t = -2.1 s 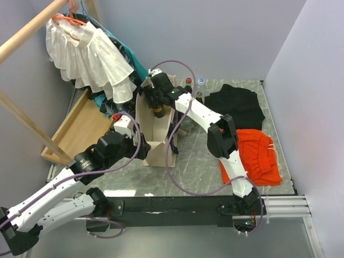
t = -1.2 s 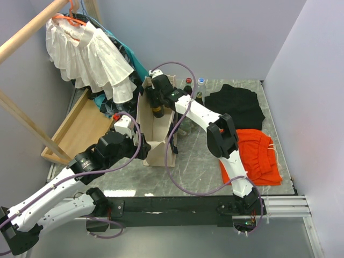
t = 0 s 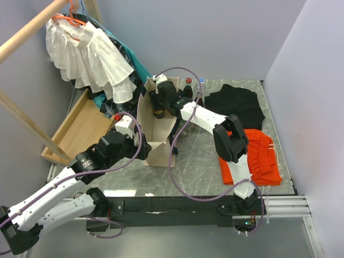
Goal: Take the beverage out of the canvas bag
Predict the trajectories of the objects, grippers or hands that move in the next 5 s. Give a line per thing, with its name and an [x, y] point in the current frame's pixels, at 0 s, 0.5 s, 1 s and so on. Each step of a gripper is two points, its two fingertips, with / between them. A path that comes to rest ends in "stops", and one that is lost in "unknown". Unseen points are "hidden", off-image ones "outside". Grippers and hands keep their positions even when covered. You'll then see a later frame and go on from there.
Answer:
black and yellow beverage can: [159, 106] [159, 106] [160, 105] [161, 103] [160, 99] [161, 95] [163, 92] [174, 88] [185, 90] [199, 97] [203, 109]
robot's left gripper: [133, 142]/[150, 146] [133, 142]/[150, 146] [132, 142]/[150, 146] [132, 142]/[150, 146] [132, 142]/[150, 147] [132, 142]/[150, 147] [132, 142]/[150, 147] [132, 142]/[150, 147] [131, 142]/[149, 147] [126, 141]/[144, 146] [111, 139]/[130, 140]
robot's right gripper: [153, 105]/[163, 101] [153, 105]/[163, 100] [154, 99]/[165, 95] [154, 102]/[165, 97] [154, 92]/[165, 86] [155, 93]/[167, 86] [158, 88]/[170, 81] [171, 81]/[185, 75] [181, 84]/[195, 79] [195, 91]/[209, 87] [201, 101]/[214, 99]

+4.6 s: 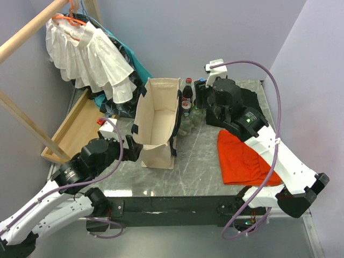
black and yellow beverage can: [201, 98] [203, 110] [202, 118] [200, 122] [198, 127] [197, 128] stops
robot's left gripper: [124, 141]/[142, 145] [109, 139]/[127, 140] [109, 140]/[128, 140] [106, 141]/[124, 140] stops
robot's right gripper: [198, 92]/[212, 88] [200, 104]/[214, 101] [199, 114]/[212, 112] [198, 120]/[210, 119] [195, 122]/[207, 121] [193, 123]/[204, 122] [192, 125]/[204, 123] [193, 123]/[204, 123] [193, 123]/[204, 123] [193, 123]/[204, 123] [191, 121]/[206, 120]

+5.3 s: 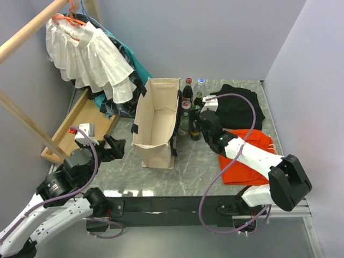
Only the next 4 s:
robot's left gripper: [105, 141]/[124, 139] [105, 141]/[124, 139] [106, 141]/[125, 139] [106, 141]/[125, 139] [106, 141]/[125, 139] [106, 141]/[125, 139] [105, 140]/[124, 139] [104, 139]/[124, 137] [108, 127]/[129, 125]
robot's right gripper: [192, 117]/[208, 117] [192, 118]/[207, 117] [189, 120]/[204, 119] [191, 120]/[205, 119] [193, 118]/[208, 117] [197, 113]/[213, 113] [207, 109]/[226, 110] [224, 104]/[244, 109] [229, 115]/[247, 122]

